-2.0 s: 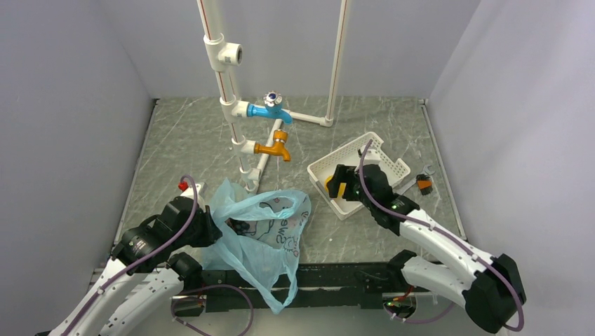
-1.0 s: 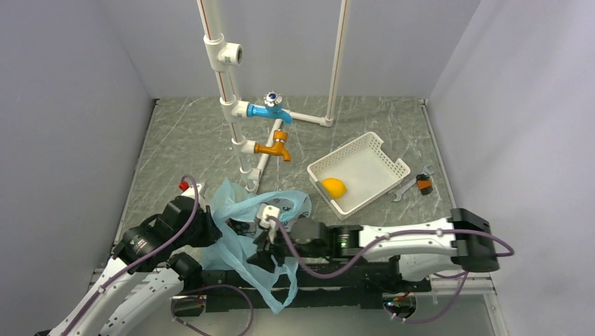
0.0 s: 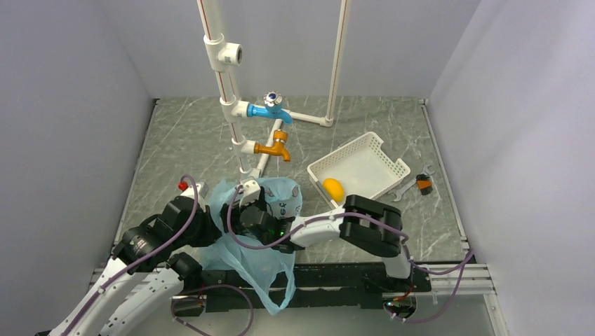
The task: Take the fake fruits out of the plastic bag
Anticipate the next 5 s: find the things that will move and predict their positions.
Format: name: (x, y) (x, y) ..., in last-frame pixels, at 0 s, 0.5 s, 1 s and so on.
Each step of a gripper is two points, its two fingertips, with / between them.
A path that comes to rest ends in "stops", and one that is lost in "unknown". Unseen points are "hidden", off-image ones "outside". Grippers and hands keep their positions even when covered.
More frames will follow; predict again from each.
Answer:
round yellow fake pear: hidden hidden (232, 217) (243, 219) (265, 211) (316, 191) hidden hidden hidden hidden (361, 193)
robot's right gripper: (221, 212)/(245, 200) (223, 201)/(246, 193) (226, 206)/(242, 199) (236, 216)/(250, 205) (258, 217)/(271, 203) (316, 183)/(334, 180) (345, 175)/(362, 180) (344, 180)/(364, 187) (331, 180)/(358, 184) (297, 207)/(314, 194) (251, 244)/(260, 226)

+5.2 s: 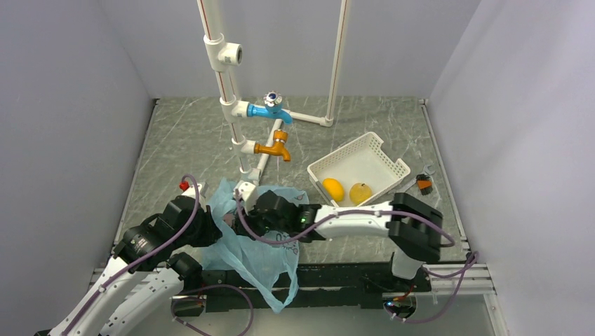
light blue plastic bag: (257, 234) (255, 236) (252, 239) (242, 240) (231, 241) (249, 231) (268, 223) (267, 233) (262, 243) stops
red fake apple: (230, 220) hidden hidden (215, 232) (207, 233) hidden hidden hidden (247, 239) stops
robot's left gripper: (221, 234)/(221, 234) (221, 234)/(221, 234) (221, 234)/(221, 234) (197, 241)/(197, 241) (189, 251)/(189, 251) (217, 228)/(217, 228) (270, 195)/(270, 195) (222, 242)/(222, 242) (218, 249)/(218, 249) stops
robot's right gripper: (238, 229)/(245, 219) (244, 242)/(254, 226) (233, 258)/(243, 234) (209, 253)/(224, 229) (208, 247)/(226, 223) (248, 233)/(271, 216) (280, 211)/(305, 199) (241, 262)/(256, 239) (247, 248)/(266, 223) (256, 245)/(267, 231) (250, 235)/(266, 222)

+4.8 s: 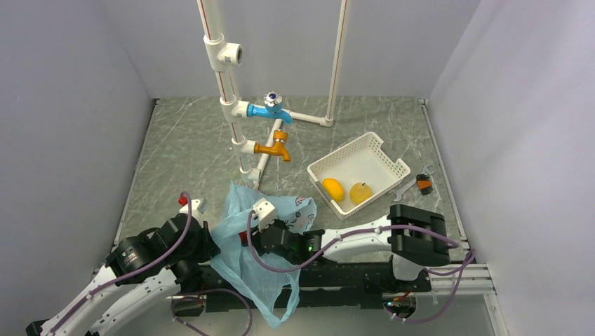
bunch of dark fake grapes: hidden hidden hidden (252, 236) (252, 246) (250, 261) (250, 252) (301, 185) (346, 174) stops
robot's right gripper: (251, 236)/(265, 224) (253, 237)/(269, 226) (257, 230)/(260, 228) (255, 221)/(257, 220) (251, 236)/(251, 235) (251, 264)/(251, 263) (250, 248)/(251, 246) (301, 181)/(302, 180) (346, 165)/(348, 165) (350, 172)/(358, 175) (329, 169)/(343, 171)

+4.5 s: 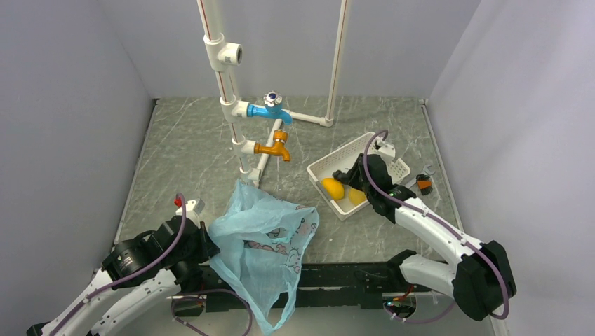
light blue plastic bag: (261, 244) (261, 244) (261, 244) (261, 244) (261, 244) (259, 242) (254, 241) (248, 242) (251, 238) (252, 239) (245, 224)
red fake apple: hidden hidden hidden hidden hidden hidden hidden hidden hidden (242, 229) (255, 228)
robot's left gripper: (218, 249)/(218, 249) (218, 249)/(218, 249) (218, 249)/(218, 249) (218, 249)/(218, 249) (218, 249)/(218, 249) (218, 249)/(218, 249) (218, 249)/(218, 249) (213, 252)/(213, 252) (216, 250)/(216, 250) (216, 250)/(216, 250) (222, 237)/(222, 237)
robot's right gripper: (349, 172)/(358, 175) (327, 169)/(342, 170) (299, 215)/(305, 195) (257, 261)/(259, 244) (246, 252)/(246, 249) (246, 234)/(251, 226) (228, 248)/(242, 223) (221, 253)/(232, 232) (234, 235)/(239, 227) (246, 237)/(251, 229) (257, 256)/(259, 246)

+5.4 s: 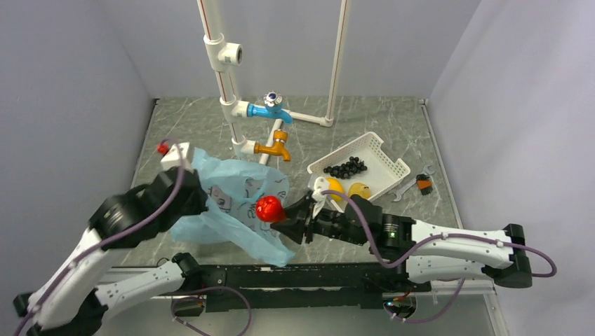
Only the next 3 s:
light blue plastic bag: (233, 203) (178, 182) (163, 182) (160, 184) stops
red fake apple: (270, 209) (318, 177) (338, 163) (346, 168) (345, 175) stops
robot's left gripper: (206, 196)/(206, 196) (168, 175)/(168, 175) (165, 175)/(168, 174) (156, 176)/(187, 170) (149, 175)/(182, 166) (122, 190)/(155, 182) (95, 201)/(127, 198)
robot's right gripper: (271, 224)/(275, 214) (314, 190)/(323, 185) (335, 174)/(344, 174) (344, 180)/(353, 180) (339, 182)/(356, 183) (347, 163)/(372, 164) (410, 148)/(441, 150)

